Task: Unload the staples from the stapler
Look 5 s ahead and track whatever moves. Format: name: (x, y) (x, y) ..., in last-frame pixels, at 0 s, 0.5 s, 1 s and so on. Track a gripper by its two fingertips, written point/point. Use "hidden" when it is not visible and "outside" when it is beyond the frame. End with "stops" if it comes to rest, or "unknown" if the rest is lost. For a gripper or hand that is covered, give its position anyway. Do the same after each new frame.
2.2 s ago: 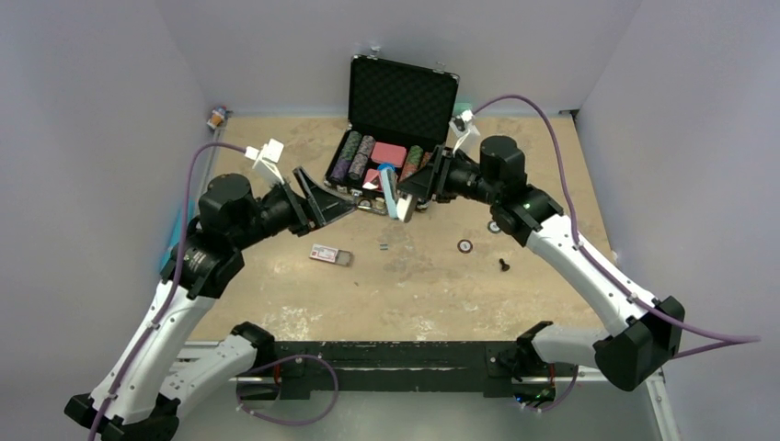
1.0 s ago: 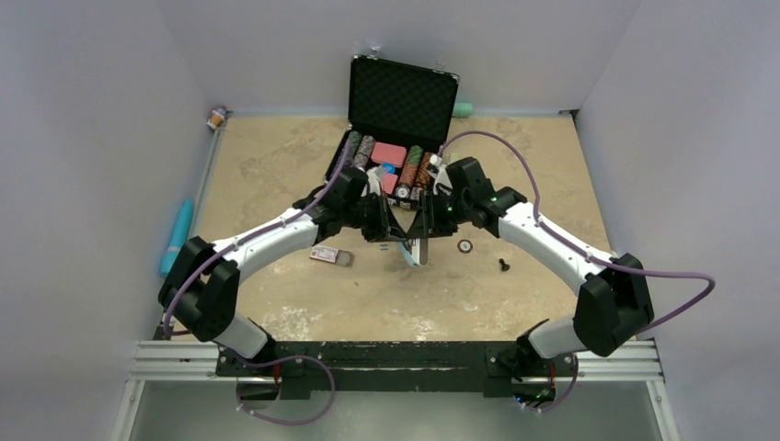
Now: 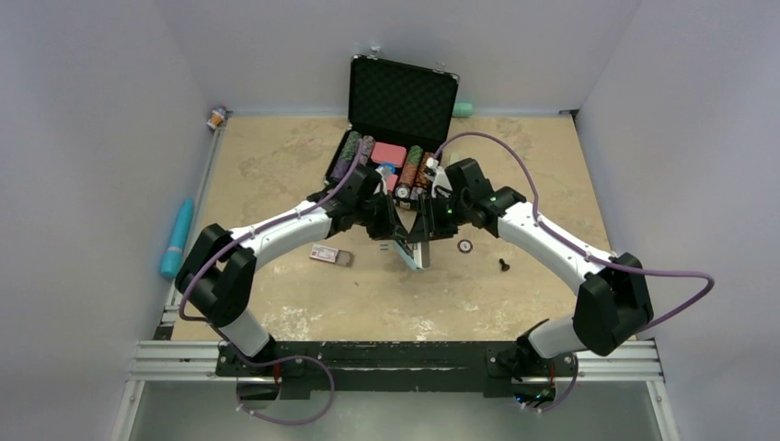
light blue stapler: (412, 253) (412, 247) (413, 240) (399, 227) (390, 211) (378, 199) (362, 193) (360, 193) (385, 186) (427, 193) (447, 204)
robot's left gripper: (408, 236)/(408, 236) (396, 264)/(396, 264) (353, 247)/(385, 239) (340, 262)/(365, 257) (329, 244)/(349, 248) (356, 216)/(370, 229) (370, 217)/(377, 225) (373, 213)/(377, 216) (387, 203)/(394, 205) (424, 209)/(433, 209) (443, 216)/(453, 218)
robot's right gripper: (410, 240)/(418, 239) (402, 230)/(409, 229) (409, 227)/(417, 226) (395, 217)/(402, 219) (385, 186)/(386, 189) (373, 198)/(370, 198) (355, 190)/(352, 191) (359, 189)/(354, 188) (416, 128)/(426, 137) (446, 143)/(473, 161) (461, 145)/(493, 160)

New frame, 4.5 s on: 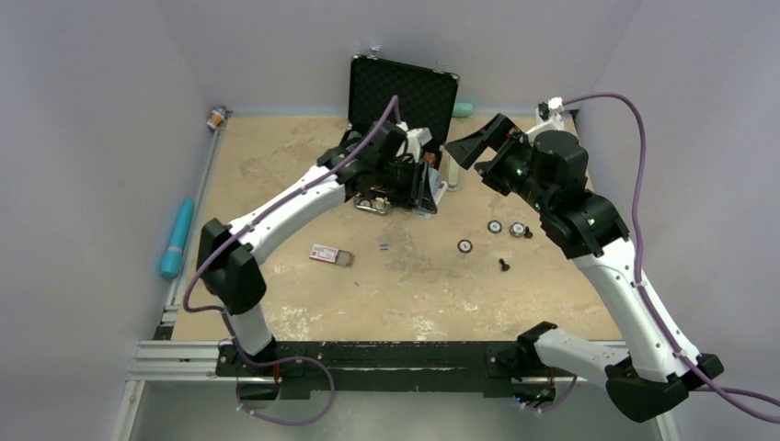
light blue stapler: (430, 194) (448, 205) (448, 214) (448, 220) stops
robot's left gripper: (426, 209)/(436, 210) (444, 218)/(453, 219) (445, 222)/(454, 225) (433, 220)/(458, 227) (396, 217)/(424, 225) (364, 249)/(388, 260) (362, 245)/(384, 260) (360, 245)/(381, 261) (356, 249)/(379, 258) (371, 247)/(391, 251) (376, 250)/(392, 251)
robot's right gripper: (449, 144)/(476, 163) (460, 145)/(493, 159) (456, 146)/(490, 157) (457, 147)/(491, 156) (459, 158)/(493, 169) (453, 204)/(483, 216) (438, 217)/(468, 226) (440, 206)/(470, 217) (442, 208)/(473, 218) (439, 222)/(470, 228) (438, 225)/(468, 231)

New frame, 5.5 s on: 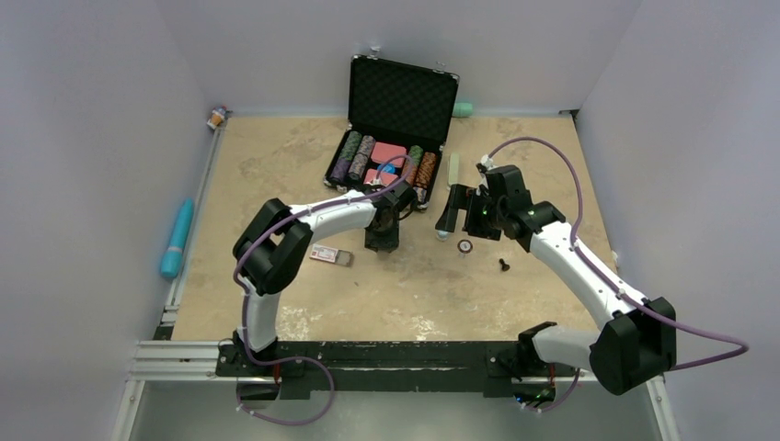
robot's left gripper: (377, 249)/(389, 250) (380, 247)/(386, 248) (376, 246)/(382, 247) (349, 251)/(356, 250) (333, 255)/(339, 252) (344, 255)/(349, 251) (343, 261)/(347, 257) (344, 260)/(349, 255) (342, 260)/(348, 254) (341, 256)/(350, 247) (325, 244)/(354, 228)

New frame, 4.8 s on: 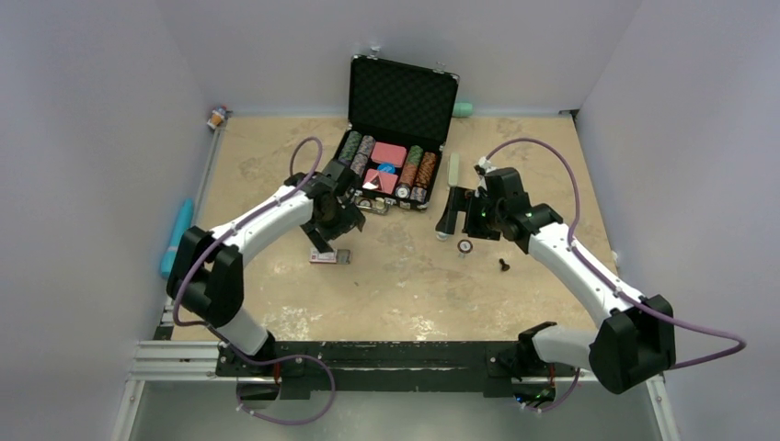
robot's left gripper: (332, 249)/(358, 230) (306, 244)/(339, 237) (277, 252)/(313, 250) stops
robot's right gripper: (438, 227)/(469, 231) (454, 229)/(484, 235) (447, 247)/(472, 255) (448, 253)/(466, 259) (449, 251)/(464, 256) (452, 251)/(464, 255) (455, 253)/(460, 255) (446, 246)/(450, 247) (421, 228)/(425, 228) (428, 244)/(440, 244) (433, 253)/(456, 252)

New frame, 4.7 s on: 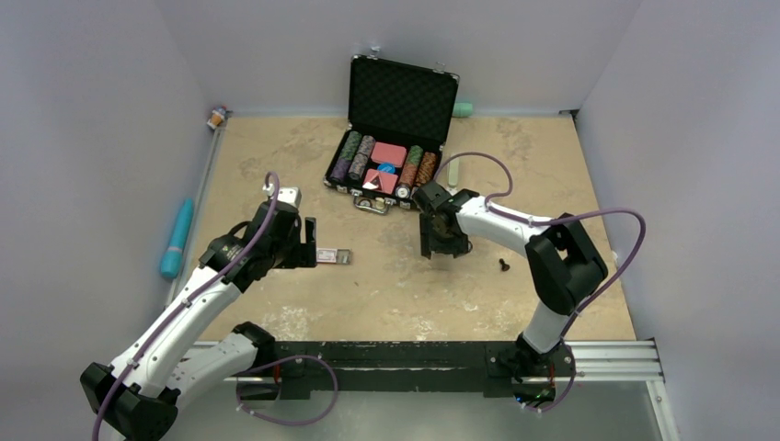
robot's right gripper: (431, 256)/(454, 255) (437, 251)/(458, 250) (439, 251)/(454, 250) (443, 250)/(453, 250) (446, 251)/(453, 251) (449, 252)/(452, 252) (423, 241)/(426, 240) (374, 232)/(376, 231) (347, 244)/(350, 243) (339, 248)/(342, 247) (339, 248)/(343, 247)

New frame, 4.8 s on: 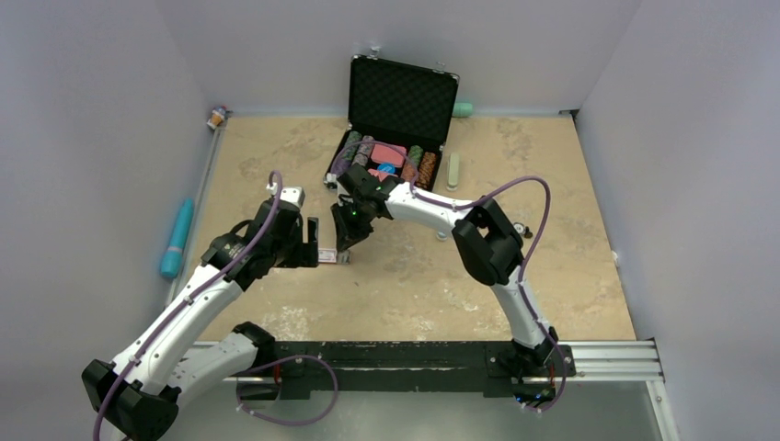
robot's left gripper: (285, 253)/(316, 254) (285, 253)/(316, 254) (285, 253)/(316, 254) (285, 253)/(316, 254) (287, 253)/(315, 255) (296, 249)/(320, 250) (289, 249)/(302, 246) (293, 256)/(298, 254) (300, 258)/(301, 257) (312, 252)/(312, 252) (338, 259)/(338, 259)
robot's right gripper: (339, 249)/(343, 248) (340, 248)/(344, 247) (337, 251)/(345, 249) (339, 249)/(347, 246) (355, 242)/(362, 239) (364, 249)/(370, 247) (360, 251)/(366, 249) (359, 253)/(364, 251) (356, 256)/(361, 254) (360, 257)/(363, 256) (400, 260)/(404, 259)

